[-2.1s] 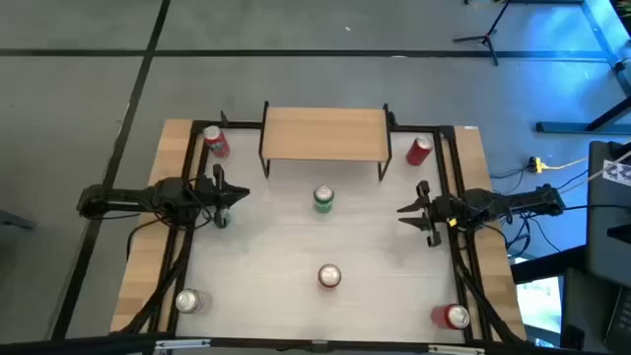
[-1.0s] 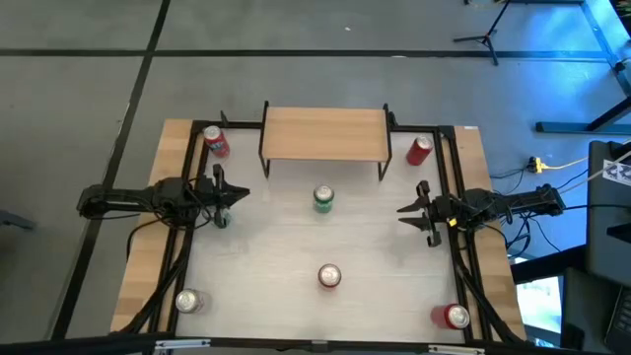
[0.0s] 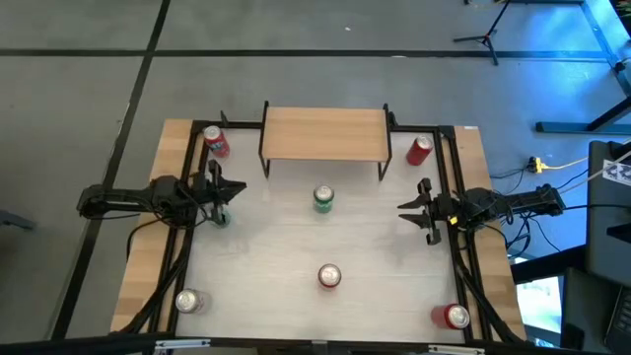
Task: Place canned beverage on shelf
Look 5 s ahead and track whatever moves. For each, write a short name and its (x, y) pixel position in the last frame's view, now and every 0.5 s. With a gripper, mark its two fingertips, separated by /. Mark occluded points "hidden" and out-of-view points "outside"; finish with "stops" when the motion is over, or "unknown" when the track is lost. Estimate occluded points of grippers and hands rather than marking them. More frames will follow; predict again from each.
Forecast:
robot's left gripper: (246, 184)/(247, 185) (246, 179)/(246, 180) (268, 177)/(268, 179) (284, 165)/(285, 170) (306, 153)/(315, 170) (318, 166)/(325, 185) (320, 166)/(328, 192) (322, 171)/(331, 197) (319, 171)/(327, 193) (324, 173)/(331, 196) (324, 175)/(330, 198)
robot's right gripper: (400, 215)/(399, 208) (405, 206)/(404, 199) (414, 192)/(414, 185) (422, 184)/(423, 176) (413, 183)/(415, 175) (408, 185)/(411, 177) stops

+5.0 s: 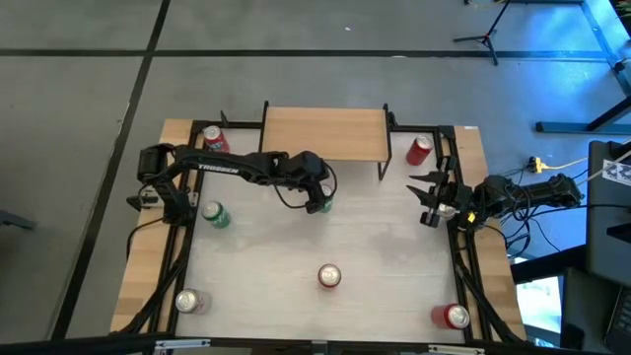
green soda can: (323, 199) (323, 199) (323, 199) (322, 195) (311, 176) (292, 136) (281, 113) (278, 108) stops
robot's left gripper: (324, 175)/(330, 198) (322, 182)/(328, 204) (323, 185)/(328, 201) (323, 183)/(327, 200) (309, 163)/(315, 180) (280, 113)/(293, 127) (274, 98)/(288, 110) (271, 96)/(284, 106) stops

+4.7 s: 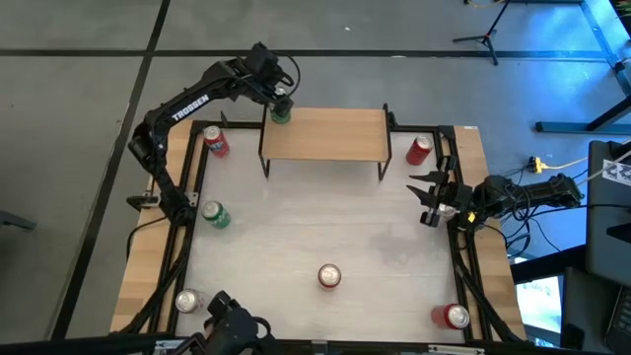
robot's left gripper: (273, 93)/(288, 104) (272, 93)/(288, 105) (272, 93)/(288, 106) (265, 85)/(281, 98) (248, 104)/(263, 120) (249, 145)/(260, 166) (237, 187)/(248, 207) (224, 196)/(233, 218) (212, 201)/(221, 222) stops

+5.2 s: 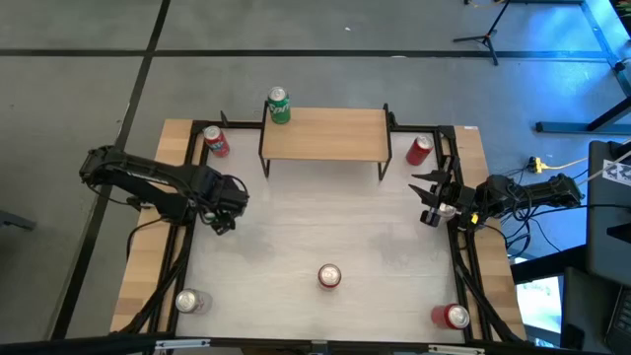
green soda can: (216, 215) hidden hidden hidden (264, 187) (281, 162) (277, 136) (273, 130) stops
robot's left gripper: (206, 201)/(220, 220) (209, 207)/(221, 225) (217, 208)/(226, 222) (229, 201)/(238, 215) (252, 170)/(261, 188) (272, 147)/(279, 166) (268, 126)/(276, 144) (268, 124)/(275, 141) (267, 121)/(275, 140) (271, 116)/(280, 136) (272, 111)/(281, 132)

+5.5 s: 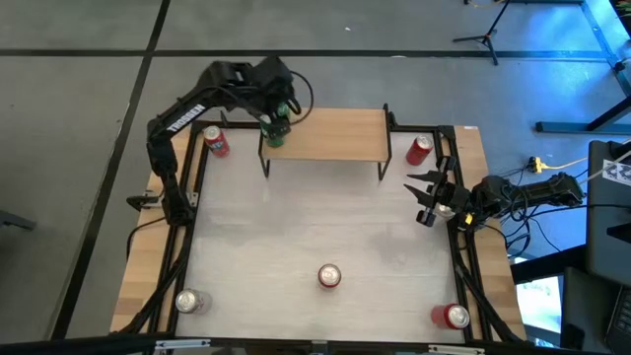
red soda can: (216, 142) (216, 142) (216, 142) (216, 142) (216, 142) (216, 142) (217, 143) (220, 146) (221, 148) (220, 148) (222, 155)
robot's left gripper: (274, 99)/(285, 120) (234, 86)/(253, 103) (209, 110)/(229, 123) (203, 127)/(223, 138) (204, 126)/(224, 133) (204, 128)/(223, 136) (207, 133)/(226, 141) (212, 139)/(231, 145) (212, 149)/(231, 155) (213, 150)/(228, 156) (209, 154)/(224, 162)

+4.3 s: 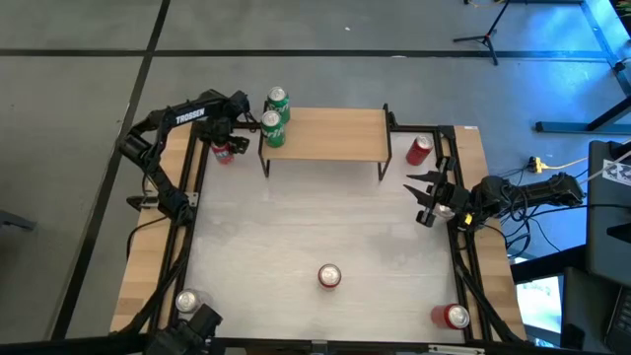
red soda can: (221, 149) (220, 147) (226, 168) (248, 194) (283, 212) (300, 217) stops
robot's left gripper: (214, 150)/(229, 155) (211, 147)/(227, 154) (214, 164)/(229, 174) (246, 189)/(256, 203) (276, 206)/(283, 222) (296, 211)/(301, 228) (301, 211)/(306, 231) (303, 206)/(307, 228) (291, 199)/(295, 223) (286, 206)/(288, 229) (280, 206)/(282, 228)
robot's right gripper: (404, 185)/(407, 177) (405, 184)/(408, 176) (405, 184)/(408, 176) (406, 181)/(409, 173) (406, 181)/(409, 173) (405, 182)/(408, 174) (405, 181)/(408, 174) (405, 182)/(408, 174) (403, 183)/(406, 175) (390, 185)/(393, 177) (341, 207)/(343, 199)

